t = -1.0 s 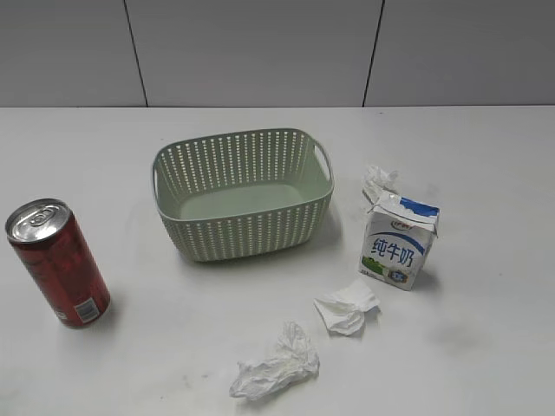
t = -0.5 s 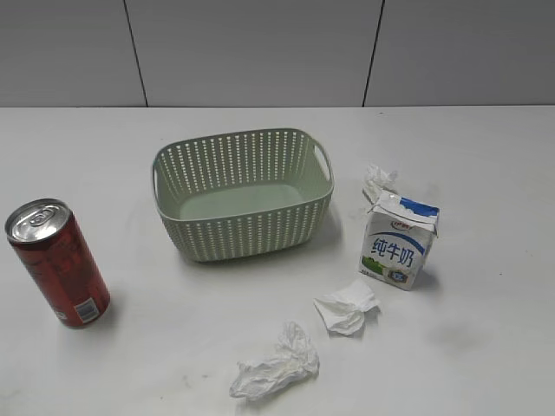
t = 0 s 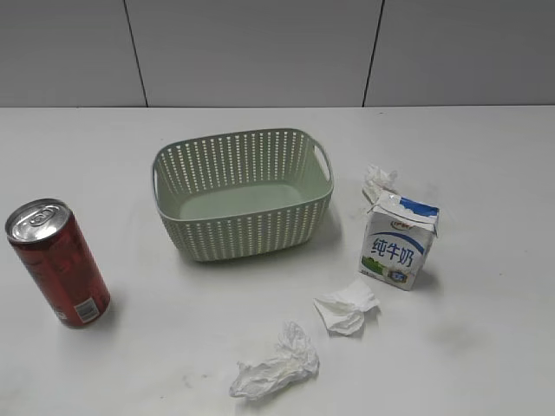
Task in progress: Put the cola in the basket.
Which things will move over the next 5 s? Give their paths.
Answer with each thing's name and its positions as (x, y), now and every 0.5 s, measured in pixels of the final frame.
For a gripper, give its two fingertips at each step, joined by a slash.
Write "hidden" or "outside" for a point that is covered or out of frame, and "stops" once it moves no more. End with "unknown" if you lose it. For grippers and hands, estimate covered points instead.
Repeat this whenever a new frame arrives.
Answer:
red cola can: (59, 263) (59, 263) (59, 263) (59, 263) (57, 259) (55, 252) (53, 246) (123, 214) (193, 182) (250, 164) (251, 166)
robot's left gripper: outside outside outside outside/(45, 241) (15, 229)/(64, 258) (33, 239)/(71, 263) (27, 221)/(66, 244) (56, 66)/(99, 85) (193, 81)/(229, 99) (236, 137)/(266, 156) (237, 140)/(270, 162)

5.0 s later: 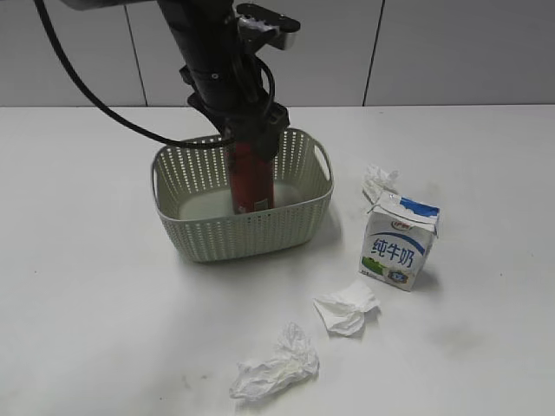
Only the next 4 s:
robot's left gripper: (237, 140)/(270, 162) (225, 79)/(265, 100) (89, 8)/(133, 21) outside outside outside outside stops

